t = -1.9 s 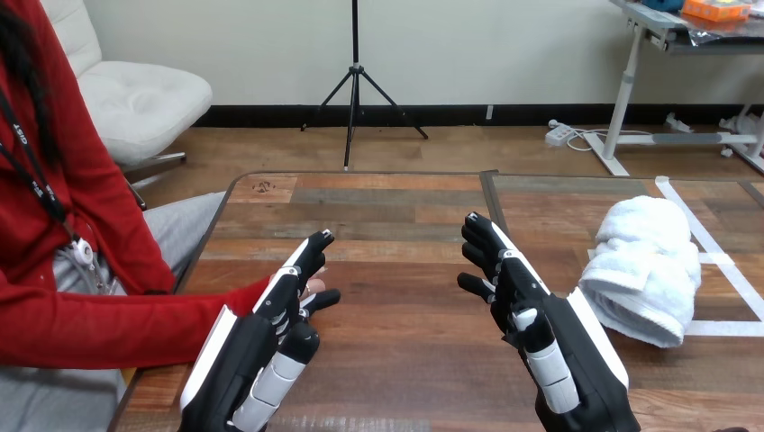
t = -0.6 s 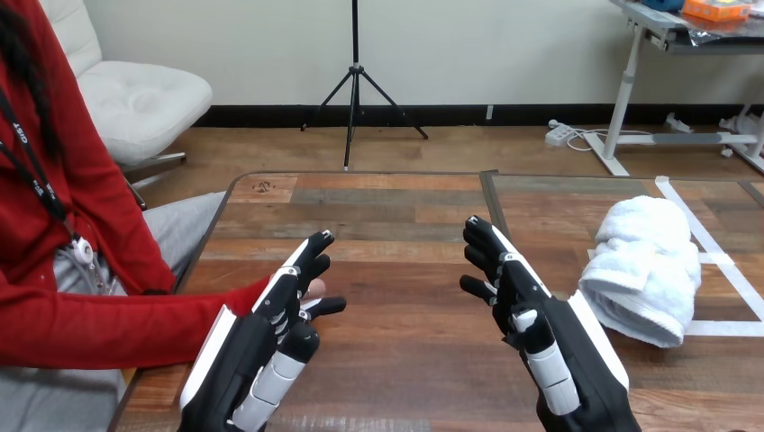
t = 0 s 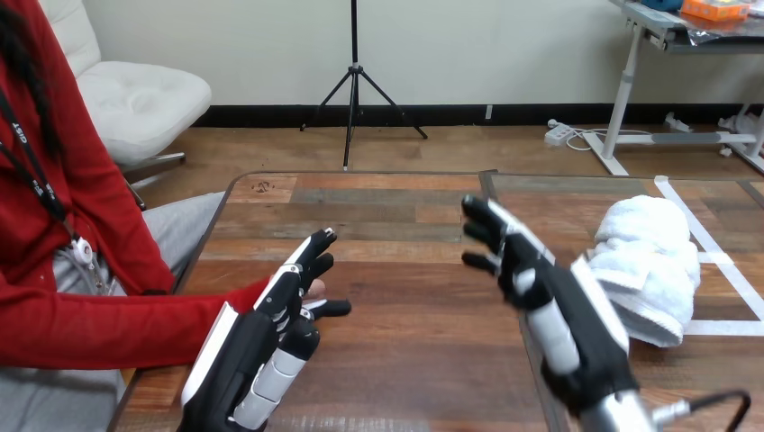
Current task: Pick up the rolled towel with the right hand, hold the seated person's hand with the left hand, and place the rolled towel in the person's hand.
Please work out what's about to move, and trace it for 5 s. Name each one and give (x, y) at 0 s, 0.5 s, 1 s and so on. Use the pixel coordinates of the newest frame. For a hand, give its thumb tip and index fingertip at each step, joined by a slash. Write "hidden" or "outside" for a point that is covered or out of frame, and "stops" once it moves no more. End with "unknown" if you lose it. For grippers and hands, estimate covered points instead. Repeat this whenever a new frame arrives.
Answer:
right robot hand: (524, 274)/(469, 199) (527, 230)/(486, 165) (540, 192)/(519, 131) (555, 173)/(549, 114) (567, 150)/(574, 105) (589, 132)/(602, 96) (609, 124)/(635, 93) (609, 136)/(674, 100) (603, 161)/(697, 117) (606, 178)/(716, 129) (608, 187)/(721, 146)

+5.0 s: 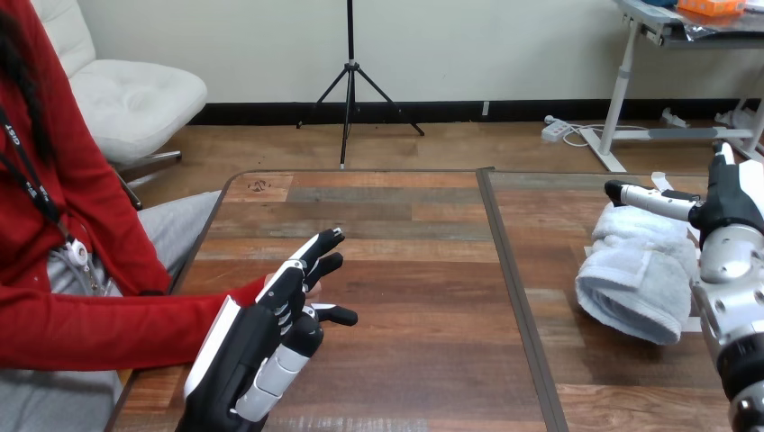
left robot hand: (310, 323)/(340, 233) (310, 323)/(340, 233) (310, 323)/(339, 228) (309, 323)/(336, 226) (309, 325)/(335, 225) (307, 326)/(334, 224) (303, 326)/(332, 222) (297, 325)/(329, 221) (287, 322)/(323, 214) (282, 318)/(319, 208) (270, 311)/(309, 199)
right robot hand: (608, 187)/(721, 146) (614, 190)/(731, 161) (614, 200)/(731, 179) (598, 213)/(714, 198) (580, 223)/(694, 212) (572, 225)/(686, 216) (571, 230)/(685, 219) (570, 238)/(685, 222) (571, 243)/(684, 224) (575, 252)/(679, 226) (580, 258)/(669, 228)

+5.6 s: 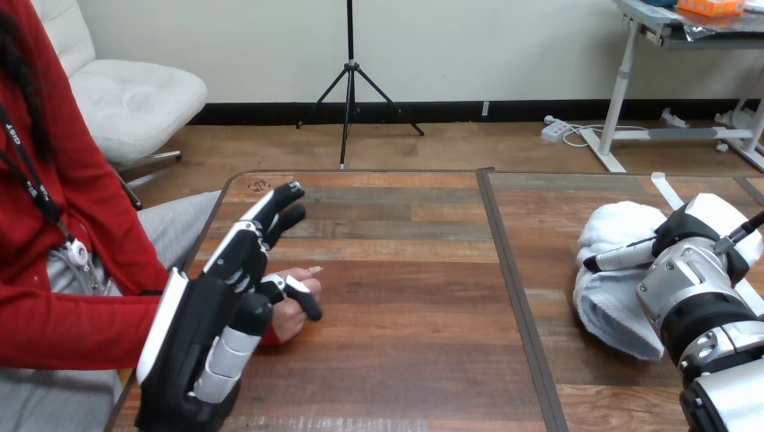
rolled white towel: (627, 277) (623, 277) (617, 278) (613, 282) (610, 283) (608, 283) (601, 277) (590, 271) (581, 252) (576, 225) (575, 191)
left robot hand: (257, 303)/(297, 187) (243, 297)/(292, 180) (235, 295)/(287, 179) (232, 293)/(283, 177) (222, 292)/(270, 174) (225, 290)/(270, 174) (230, 290)/(274, 177) (246, 292)/(280, 184) (277, 290)/(279, 200) (299, 286)/(277, 210) (304, 283)/(278, 207)
right robot hand: (585, 265)/(658, 230) (583, 267)/(647, 230) (581, 266)/(637, 231) (579, 264)/(631, 233) (576, 262)/(626, 234) (575, 261)/(623, 233) (572, 258)/(617, 228) (562, 256)/(605, 223) (554, 240)/(597, 204) (550, 217)/(594, 176) (549, 187)/(596, 143)

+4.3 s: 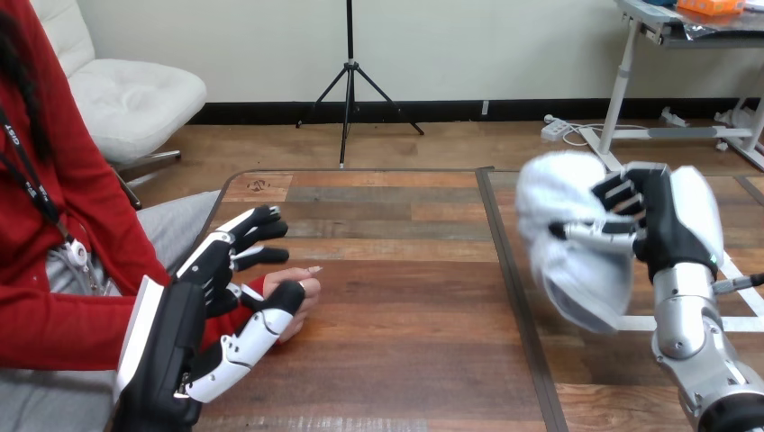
rolled white towel: (577, 239) (576, 205) (574, 170) (573, 161) (570, 161) (578, 153) (583, 148) (587, 145) stops
left robot hand: (297, 288)/(277, 211) (302, 284)/(278, 208) (307, 281)/(278, 205) (301, 284)/(266, 206) (296, 304)/(249, 215) (292, 327)/(245, 221) (294, 327)/(251, 210) (297, 322)/(260, 195) (300, 325)/(268, 191) (303, 336)/(276, 203) (304, 340)/(284, 214)
right robot hand: (550, 229)/(593, 190) (549, 199)/(595, 157) (548, 169)/(598, 124) (546, 164)/(596, 115) (543, 168)/(593, 117) (548, 163)/(599, 111) (551, 158)/(604, 106) (554, 154)/(608, 102) (556, 152)/(610, 101) stops

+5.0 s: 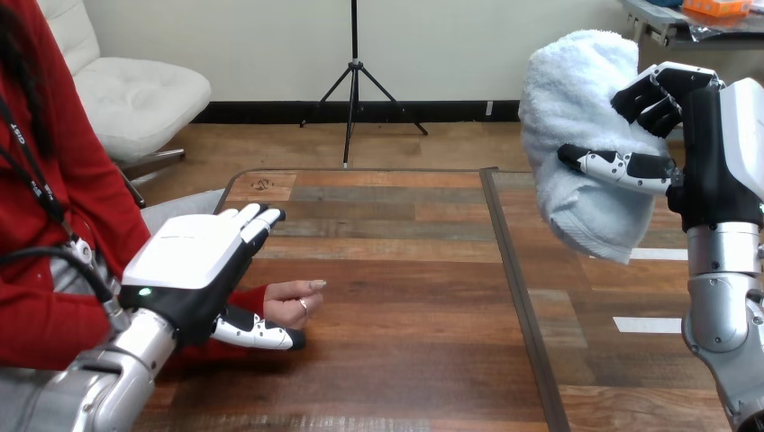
left robot hand: (304, 340)/(284, 214) (298, 351)/(288, 229) (282, 364)/(273, 251) (271, 369)/(265, 260) (258, 365)/(255, 263) (252, 361)/(251, 267) (246, 359)/(253, 272) (249, 357)/(253, 276) (253, 356)/(252, 279) stops
person's hand: (326, 283)/(322, 297) (325, 284)/(321, 300) (328, 285)/(323, 301) (333, 289)/(327, 304) (343, 297)/(333, 311) (352, 304)/(340, 316) (357, 306)/(344, 318) (361, 304)/(346, 317) (360, 301)/(346, 314) (357, 299)/(345, 312) (355, 296)/(345, 310)

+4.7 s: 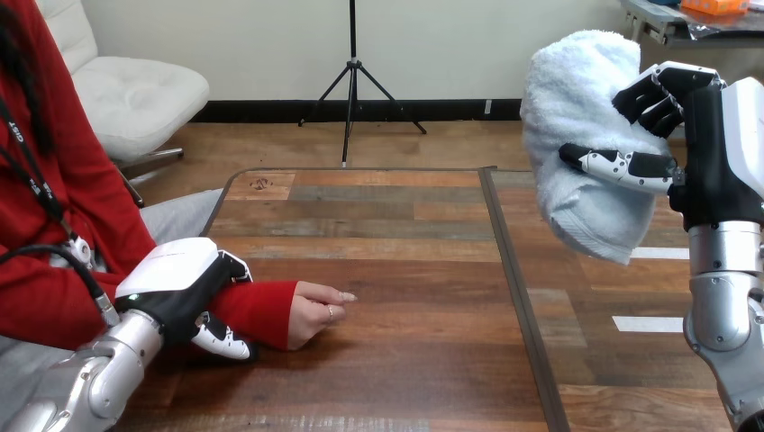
rolled white towel: (593, 146) (593, 146) (593, 147) (586, 154) (573, 165) (560, 177) (550, 198) (540, 222) (529, 241) (515, 253) (500, 265)
left robot hand: (257, 353)/(251, 283) (257, 351)/(251, 284) (257, 348)/(252, 286) (256, 341)/(250, 281) (256, 332)/(246, 272) (256, 322)/(242, 263) (257, 316)/(241, 257) (258, 311)/(240, 252) stops
right robot hand: (561, 152)/(614, 101) (561, 152)/(614, 102) (561, 153)/(614, 102) (554, 159)/(606, 109) (543, 170)/(593, 120) (531, 180)/(580, 131) (522, 199)/(569, 152) (515, 220)/(559, 176) (504, 237)/(547, 194) (490, 248)/(532, 206) (476, 259)/(517, 217)
person's hand: (356, 298)/(345, 311) (355, 295)/(345, 309) (354, 291)/(346, 307) (352, 282)/(350, 299) (349, 270)/(356, 287) (347, 257)/(363, 276) (346, 246)/(370, 272) (346, 236)/(378, 270) (347, 231)/(384, 269) stops

